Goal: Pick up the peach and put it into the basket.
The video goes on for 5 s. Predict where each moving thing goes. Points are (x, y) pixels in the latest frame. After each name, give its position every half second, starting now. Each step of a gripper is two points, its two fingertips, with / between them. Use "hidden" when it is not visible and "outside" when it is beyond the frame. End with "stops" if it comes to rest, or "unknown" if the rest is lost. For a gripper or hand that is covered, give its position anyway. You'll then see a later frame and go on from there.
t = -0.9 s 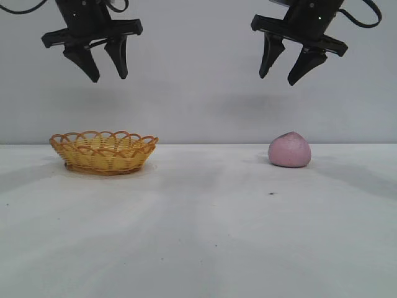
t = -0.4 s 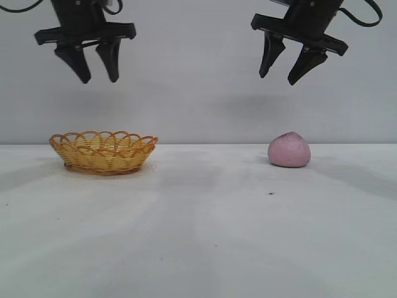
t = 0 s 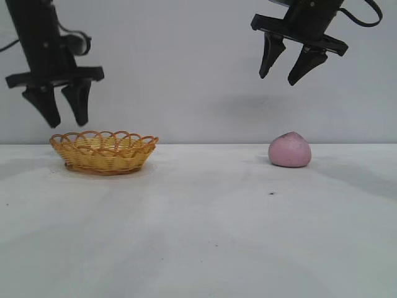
yellow woven basket: (104, 153) (117, 150) (184, 125) (199, 162) (195, 171) stops
pink peach: (290, 150) (290, 150) (290, 150) (290, 150) (290, 150) (290, 150) (290, 150) (290, 150) (290, 150) (290, 150) (279, 135)
left gripper: (55, 127)/(82, 126) (71, 146)/(80, 144) (128, 129)/(135, 124) (135, 169)/(143, 162) (121, 183)/(151, 165) (80, 140)/(112, 123) (6, 134)/(15, 131) outside outside outside outside
right gripper: (261, 78)/(291, 85) (262, 79)/(292, 86) (270, 77)/(300, 83) (267, 76)/(297, 83) (267, 76)/(296, 83) (269, 76)/(295, 83) (266, 76)/(292, 83) (268, 79)/(293, 86) (269, 81)/(293, 88) (271, 83)/(295, 90) (267, 92)/(286, 95)

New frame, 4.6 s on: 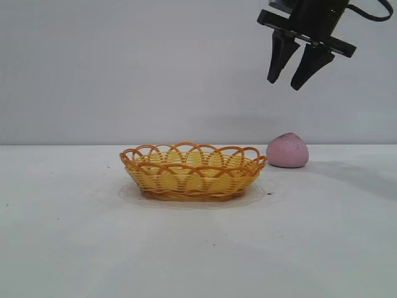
pink peach: (290, 150) (277, 133) (265, 116) (210, 105) (196, 159) (195, 163) stops
right gripper: (271, 83)/(295, 90) (266, 94)/(285, 95) (262, 104)/(274, 101) (205, 93)/(225, 92) (179, 147)/(212, 150) (256, 95)/(293, 97) (362, 115)/(389, 116) (373, 102)/(396, 102) outside outside outside

